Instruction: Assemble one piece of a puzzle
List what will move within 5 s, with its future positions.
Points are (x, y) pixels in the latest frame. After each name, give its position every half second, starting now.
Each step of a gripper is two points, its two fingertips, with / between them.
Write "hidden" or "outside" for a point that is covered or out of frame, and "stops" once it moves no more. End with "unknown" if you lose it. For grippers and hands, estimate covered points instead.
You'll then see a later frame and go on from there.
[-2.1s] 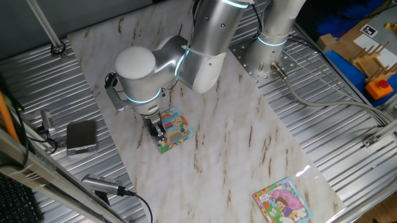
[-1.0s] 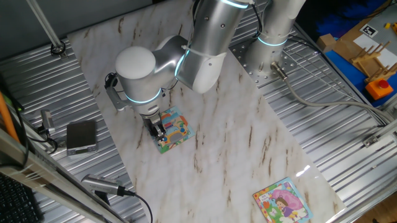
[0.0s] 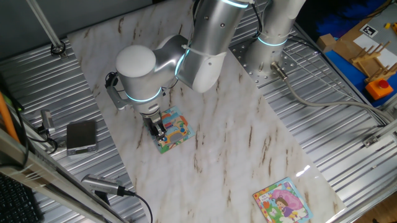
gripper: (159, 138)/(154, 131) (159, 138)/(154, 131) (159, 138)/(154, 130) (155, 133)/(151, 128) (150, 128)/(150, 128) (150, 129)/(150, 128) (150, 129)/(150, 128) (150, 129)/(150, 128) (150, 129)/(150, 129) (152, 131)/(148, 126) (153, 132)/(147, 125)

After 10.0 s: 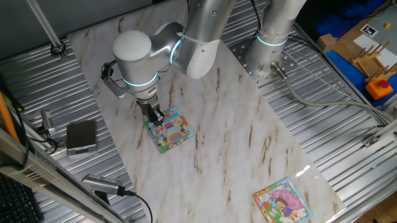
gripper: (157, 126)/(151, 119) (157, 126)/(151, 119) (157, 126)/(151, 119) (159, 127)/(149, 118) (159, 127)/(149, 117) (157, 128)/(150, 122) (157, 133)/(151, 127) (159, 137)/(149, 127) stops

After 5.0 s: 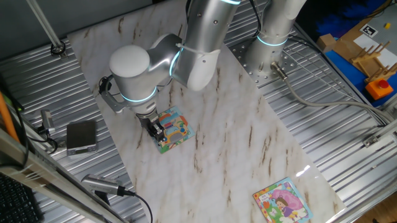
gripper: (159, 140)/(149, 130) (159, 141)/(149, 131) (159, 141)/(149, 131) (159, 141)/(149, 130) (159, 140)/(149, 130) (159, 136)/(149, 126) (159, 129)/(149, 120) stops

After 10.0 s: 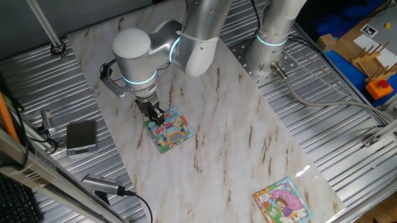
gripper: (158, 125)/(148, 116) (158, 127)/(148, 118) (159, 132)/(148, 123) (161, 135)/(151, 126) (161, 137)/(151, 127) (161, 138)/(151, 129) (160, 138)/(150, 129) (160, 138)/(150, 128) (160, 137)/(150, 128) (159, 133)/(149, 124) (159, 126)/(148, 117)

